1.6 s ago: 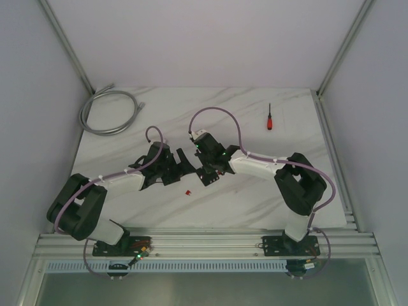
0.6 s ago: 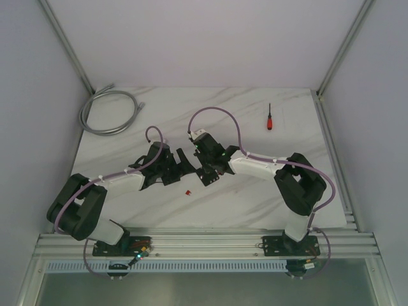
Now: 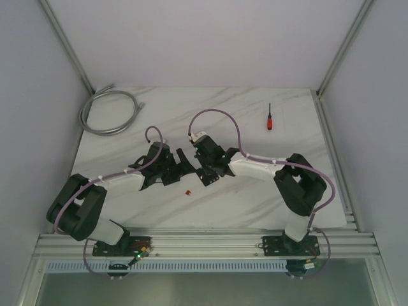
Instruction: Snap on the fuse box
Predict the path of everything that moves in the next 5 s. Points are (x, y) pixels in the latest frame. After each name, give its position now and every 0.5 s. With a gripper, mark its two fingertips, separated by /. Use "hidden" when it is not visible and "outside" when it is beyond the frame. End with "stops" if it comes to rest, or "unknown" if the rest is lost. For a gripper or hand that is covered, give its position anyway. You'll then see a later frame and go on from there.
robot's left gripper: (180, 179)/(195, 170) (179, 180)/(194, 171) (177, 181)/(193, 172) (177, 181)/(193, 172) (177, 181)/(193, 173) (177, 181)/(193, 173) (177, 181)/(193, 173) (177, 181)/(192, 173) (171, 180)/(187, 171) (159, 187)/(175, 178) (150, 193)/(166, 182)
robot's right gripper: (207, 167)/(208, 166) (207, 169)/(208, 168) (207, 170)/(208, 169) (205, 170)/(208, 168) (206, 169)/(207, 168) (207, 170)/(207, 170) (205, 170)/(205, 170) (205, 170)/(205, 170) (203, 174)/(204, 173) (188, 192)/(194, 185) (186, 196)/(192, 189)

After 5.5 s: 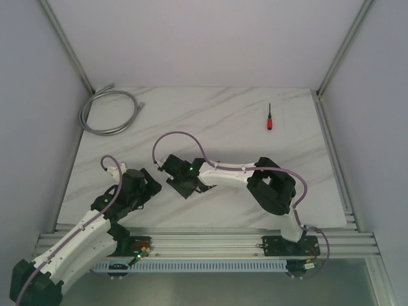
robot's left gripper: (143, 197)/(159, 185) (143, 197)/(159, 185) (144, 196)/(160, 185) (145, 196)/(161, 184) (146, 196)/(162, 184) (156, 186)/(169, 177) (176, 176)/(185, 174) (191, 168)/(196, 168) (197, 167)/(199, 167) (199, 166)/(199, 166) (202, 162)/(202, 162)
robot's right gripper: (185, 195)/(189, 190) (186, 192)/(189, 188) (186, 192)/(191, 188) (189, 193)/(193, 189) (189, 192)/(193, 189) (195, 188)/(198, 186) (196, 168)/(200, 167) (195, 165)/(200, 165) (196, 164)/(200, 164) (197, 163)/(201, 164) (210, 153)/(215, 150)

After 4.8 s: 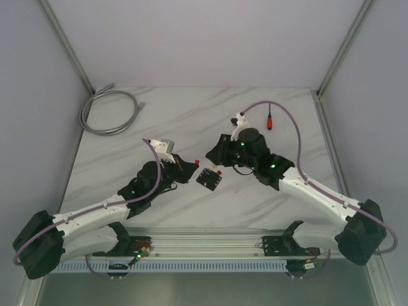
red blade fuse: (197, 162) (205, 165) (212, 168) (215, 165) (224, 164) (230, 165) (230, 168) (225, 172) hidden hidden hidden
robot's left gripper: (198, 164)/(198, 164) (211, 167)/(211, 167) (213, 171)/(213, 171) (209, 168)/(212, 171) (189, 175)/(207, 179) (182, 179)/(202, 184) (176, 171)/(197, 173) (174, 171)/(195, 173) (169, 173)/(189, 171) (167, 175)/(185, 170) (167, 175)/(185, 168)
robot's right gripper: (206, 155)/(213, 155) (210, 162)/(212, 158) (213, 167)/(213, 164) (215, 164)/(215, 164) (228, 164)/(228, 164) (232, 164)/(232, 164) (231, 166)/(231, 166) (228, 171)/(228, 171) (213, 169)/(213, 169) (212, 171)/(212, 171) (209, 167)/(209, 167)

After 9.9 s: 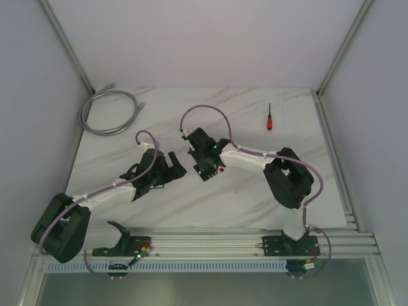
black fuse box: (206, 170) (212, 177) (215, 181) (215, 181) (215, 181) (213, 180) stops
robot's right gripper: (204, 166)/(204, 166) (210, 173)/(210, 173) (211, 173)/(212, 172) (213, 175)/(213, 174) (213, 176)/(213, 176) (212, 175)/(212, 175) (206, 167)/(211, 166) (221, 161)/(229, 159) (218, 161)/(225, 159) (222, 158)/(229, 157) (221, 157)/(229, 155)

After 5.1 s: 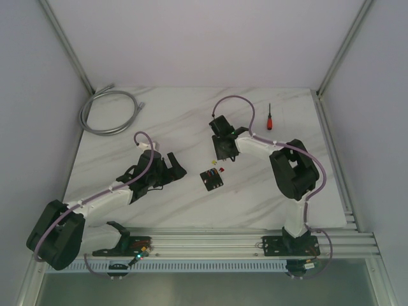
orange blade fuse: (224, 159) (224, 159) (224, 159) hidden hidden hidden hidden (206, 154) (210, 159) (216, 169) hidden
robot's left gripper: (168, 178)/(185, 171) (169, 178)/(185, 171) (170, 178)/(186, 172) (186, 166)/(202, 162) (204, 159)/(212, 158) (209, 158)/(213, 158) (211, 158)/(211, 158) (208, 158)/(208, 158) (214, 163)/(214, 163) (216, 169)/(216, 169) (217, 170)/(217, 170)
robot's right gripper: (221, 157)/(229, 156) (221, 158)/(226, 156) (222, 158)/(225, 157) (219, 154)/(223, 153) (213, 151)/(217, 152) (209, 153)/(213, 153) (208, 154)/(211, 154) (208, 151)/(219, 152) (212, 158)/(219, 150) (214, 165)/(216, 158) (214, 168)/(215, 165)

